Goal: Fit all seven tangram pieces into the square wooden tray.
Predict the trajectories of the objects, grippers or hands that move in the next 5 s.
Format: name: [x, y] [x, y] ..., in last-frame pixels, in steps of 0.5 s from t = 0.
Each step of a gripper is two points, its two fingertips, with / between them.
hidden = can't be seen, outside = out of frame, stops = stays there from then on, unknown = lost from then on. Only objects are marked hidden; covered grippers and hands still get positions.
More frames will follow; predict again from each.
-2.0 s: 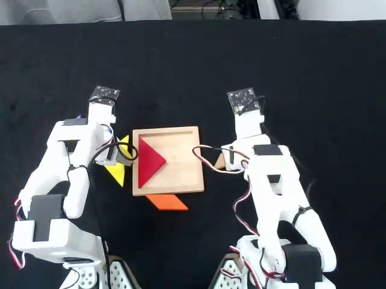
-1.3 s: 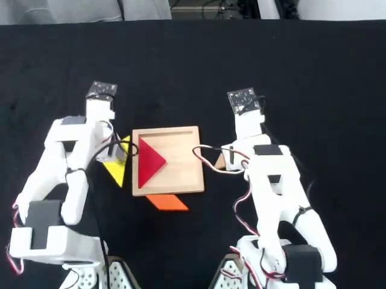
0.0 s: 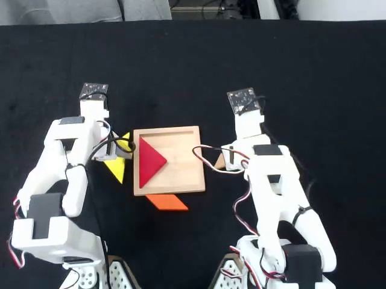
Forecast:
large yellow triangle: [117, 157] [117, 157] [116, 157] [115, 163] [113, 174] [113, 174] [113, 174] [113, 174] [113, 174] [110, 176] [108, 177]
left gripper: [93, 158]/[132, 158] [93, 158]/[131, 160] [93, 156]/[129, 159] [110, 157]/[137, 162] [136, 158]/[152, 169] [90, 167]/[124, 169] [90, 169]/[128, 169] [90, 172]/[131, 168] [90, 173]/[133, 171] [89, 173]/[129, 171] [89, 173]/[125, 172]
right gripper: [251, 173]/[258, 172] [251, 173]/[258, 172] [251, 173]/[258, 172] [262, 171]/[269, 170] [280, 167]/[287, 168] [277, 167]/[284, 167] [275, 168]/[282, 168] stops

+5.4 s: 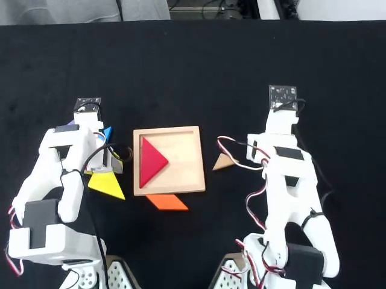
large yellow triangle: [106, 179] [106, 179] [106, 179] [106, 178] [106, 177] [110, 168] [110, 168] [110, 168] [109, 170] stops
left gripper: [89, 173]/[121, 172] [86, 181]/[124, 171] [84, 188]/[125, 169] [84, 186]/[122, 169] [84, 185]/[119, 170] [90, 157]/[124, 153] [86, 165]/[120, 160] [88, 171]/[128, 160] [88, 171]/[124, 160] [89, 170]/[121, 161] [89, 171]/[119, 162]

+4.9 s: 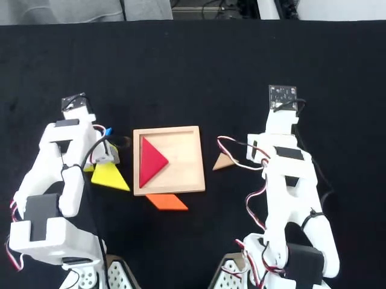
large yellow triangle: [109, 173] [109, 173] [109, 173] [111, 173] [114, 173] [112, 178] [110, 180] [109, 172] [109, 164] [108, 157] [116, 149]
left gripper: [90, 169]/[118, 161] [85, 180]/[123, 162] [86, 182]/[123, 163] [90, 180]/[123, 162] [95, 176]/[125, 160] [89, 170]/[114, 158] [83, 188]/[112, 190] [81, 181]/[108, 185] [79, 174]/[104, 179] [77, 167]/[100, 174] [71, 156]/[96, 152]

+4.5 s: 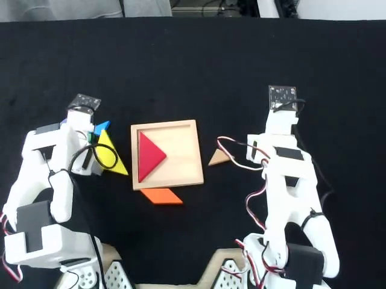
large yellow triangle: [108, 157] [116, 149] [117, 150] [117, 156] [119, 159] [119, 159] [119, 159] [119, 159] [119, 159] [118, 159] [116, 160]
square wooden tray: [166, 155] [166, 155] [166, 155] [168, 159] [170, 163] stops
large red triangle: [148, 157] [148, 157] [149, 158] [151, 162] [153, 166] stops
left gripper: [77, 167]/[100, 174] [71, 156]/[96, 152] [38, 175]/[63, 169] [35, 184]/[59, 184] [34, 188]/[60, 184] [86, 174]/[116, 173] [95, 168]/[133, 165] [94, 164]/[140, 157] [93, 161]/[136, 154] [92, 161]/[131, 154] [92, 162]/[130, 154]
right gripper: [273, 169]/[280, 169] [273, 169]/[280, 169] [301, 161]/[308, 162] [329, 154]/[337, 155] [343, 170]/[350, 170] [289, 174]/[296, 173] [270, 181]/[277, 180] [260, 188]/[267, 187] stops

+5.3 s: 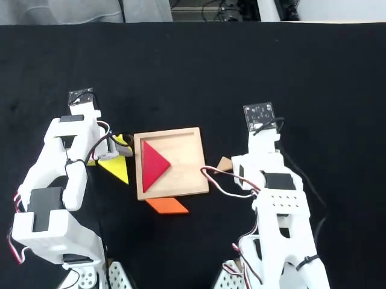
large yellow triangle: [116, 160] [117, 158] [118, 157] [118, 155] [118, 155] [118, 155] [118, 155] [117, 155] [117, 154] [118, 154] [120, 153]
left gripper: [92, 163]/[132, 154] [102, 160]/[136, 157] [111, 157]/[141, 160] [123, 154]/[147, 165] [114, 155]/[140, 163] [99, 159]/[135, 161] [98, 156]/[135, 158] [98, 150]/[132, 155] [100, 150]/[128, 157] [102, 150]/[127, 159] [104, 151]/[126, 160]
right gripper: [260, 190]/[267, 188] [260, 189]/[267, 188] [260, 189]/[268, 188] [264, 189]/[272, 188] [271, 190]/[278, 190] stops

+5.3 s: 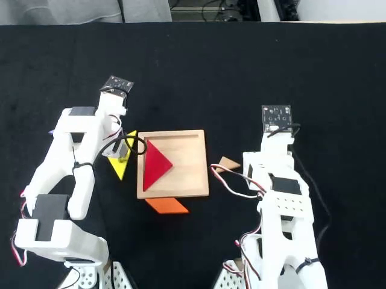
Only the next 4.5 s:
large yellow triangle: [121, 153] [121, 153] [122, 153] [122, 153] [118, 154] [118, 154] [118, 154] [139, 162] [160, 170] [177, 177]
left gripper: [105, 151]/[125, 161] [104, 151]/[140, 156] [101, 151]/[141, 158] [96, 152]/[135, 154] [100, 151]/[131, 155] [100, 151]/[130, 155] [101, 151]/[130, 155] [126, 155]/[145, 167] [151, 159]/[161, 178] [171, 163]/[173, 187]
right gripper: [269, 190]/[276, 190] [269, 190]/[276, 190] [269, 190]/[276, 190] [269, 190]/[276, 190] [269, 190]/[276, 190] [269, 190]/[276, 190] [269, 191]/[276, 191] [275, 191]/[283, 192] [282, 191]/[289, 193] [287, 191]/[294, 193]

